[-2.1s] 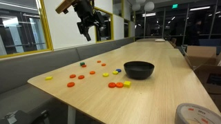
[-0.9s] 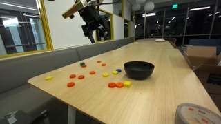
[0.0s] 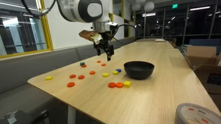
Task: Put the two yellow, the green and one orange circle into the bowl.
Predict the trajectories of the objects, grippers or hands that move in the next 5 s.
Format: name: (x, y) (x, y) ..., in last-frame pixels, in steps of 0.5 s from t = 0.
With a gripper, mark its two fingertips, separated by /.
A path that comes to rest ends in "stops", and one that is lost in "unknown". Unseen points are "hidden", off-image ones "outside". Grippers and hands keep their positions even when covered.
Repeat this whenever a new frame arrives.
yellow disc: (106, 75) (106, 75) (106, 75) (106, 75) (106, 75) (106, 75) (106, 75) (105, 75) (111, 69) (117, 63) (126, 60)
gripper: (109, 60)/(99, 56) (106, 66)/(98, 60) (107, 71)/(100, 65) (109, 74)/(103, 69) (106, 75)/(102, 70) (105, 77)/(103, 72) (106, 78)/(104, 73) (107, 77)/(106, 74) (110, 75)/(109, 73) (117, 64)/(115, 62) (128, 60)/(125, 59)

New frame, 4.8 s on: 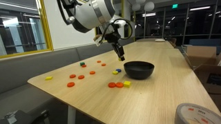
yellow disc: (121, 59) (132, 61) hidden hidden hidden hidden hidden hidden hidden hidden hidden
gripper: (123, 60)/(121, 58) (134, 62)/(132, 60) (140, 64)/(136, 61) (124, 58)/(116, 55) (108, 60)/(99, 56) (116, 68)/(105, 63) (118, 70)/(108, 66) (118, 70)/(107, 67) (118, 70)/(109, 67) (119, 72)/(111, 68) (119, 72)/(111, 69)

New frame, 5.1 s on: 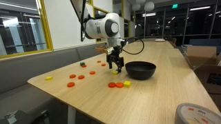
yellow disc: (115, 73) (115, 73) (114, 72) (119, 67) (125, 62) hidden hidden hidden hidden hidden hidden
gripper: (119, 73)/(111, 69) (119, 74)/(111, 70) (117, 74)/(113, 72) (118, 70)/(115, 68) (125, 62)/(121, 60) (134, 59)/(130, 57) (132, 63)/(129, 62) (133, 64)/(126, 61) (130, 56)/(121, 53) (114, 61)/(105, 56) (108, 74)/(98, 68)

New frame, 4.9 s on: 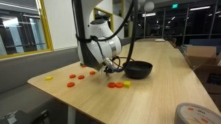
gripper: (106, 73)/(97, 67) (117, 71)/(108, 67) (125, 59)/(115, 57) (124, 56)/(113, 54) (124, 60)/(113, 57) (124, 62)/(113, 60) (124, 65)/(114, 62) (125, 66)/(116, 64) (123, 69)/(114, 66) stops

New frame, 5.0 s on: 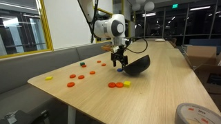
blue disc: (119, 70) (119, 70) (119, 70) (121, 68) (123, 66) (128, 64) (132, 62) (136, 60) (138, 65) (140, 68) hidden
black bowl: (137, 66) (137, 66) (138, 67) (142, 69) (146, 71) (146, 72) stops
gripper: (123, 70)/(115, 67) (123, 71)/(115, 68) (122, 71)/(117, 69) (122, 70)/(118, 69) (126, 67)/(122, 65) (136, 60)/(132, 59) (142, 55)/(138, 54) (139, 60)/(137, 60) (138, 65)/(137, 65) (142, 65)/(140, 64) (135, 59)/(129, 57)

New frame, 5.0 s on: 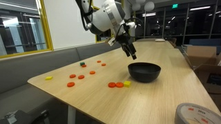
orange disc: (104, 65) (104, 65) (104, 65) (104, 65) (104, 65) (104, 65) (104, 65) (104, 65) (105, 65) (109, 64) (122, 58)
gripper: (135, 59)/(129, 57) (124, 54)/(116, 53) (121, 53)/(111, 53) (116, 57)/(106, 56) (114, 60)/(103, 60) (113, 62)/(103, 62) (112, 63)/(102, 63) (112, 64)/(102, 64) (111, 65)/(103, 65) (110, 65)/(106, 65) (125, 59)/(120, 59)

